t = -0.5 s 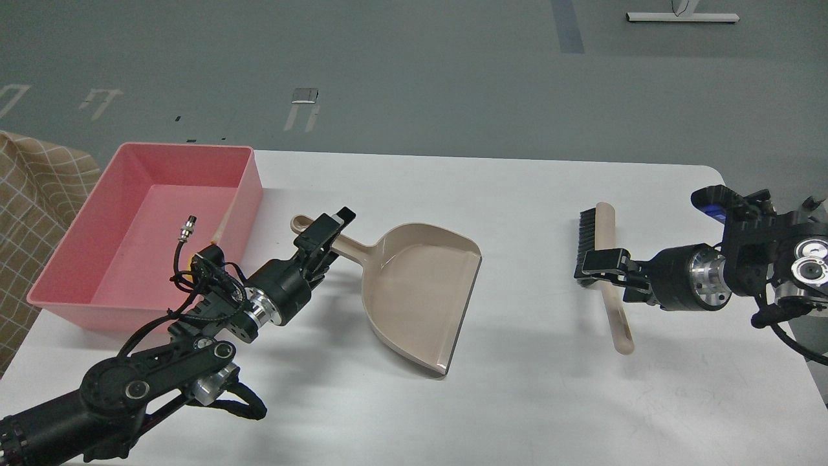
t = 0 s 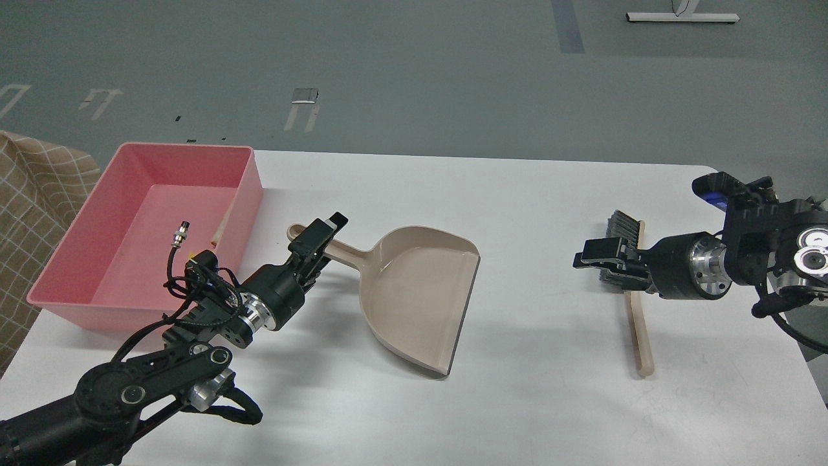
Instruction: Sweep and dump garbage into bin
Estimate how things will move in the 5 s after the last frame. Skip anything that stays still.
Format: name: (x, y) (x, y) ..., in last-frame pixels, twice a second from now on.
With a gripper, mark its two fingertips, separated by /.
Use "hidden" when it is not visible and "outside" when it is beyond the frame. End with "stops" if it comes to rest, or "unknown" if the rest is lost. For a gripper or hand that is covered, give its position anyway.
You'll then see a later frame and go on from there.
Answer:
robot's left gripper: (345, 217)/(335, 248) (333, 234)/(321, 267) (305, 231)/(289, 262) (291, 242)/(276, 273) (279, 254)/(262, 284) (267, 261)/(249, 291) (255, 250)/(235, 278) (254, 218)/(236, 247) (204, 41)/(204, 90) outside outside
robot's right gripper: (576, 262)/(620, 285) (574, 253)/(618, 276) (575, 240)/(618, 263) (572, 235)/(615, 258) (565, 228)/(608, 251) (560, 223)/(604, 246) (549, 220)/(592, 243) (548, 200)/(589, 225) (557, 101)/(586, 142) outside/(590, 37) outside

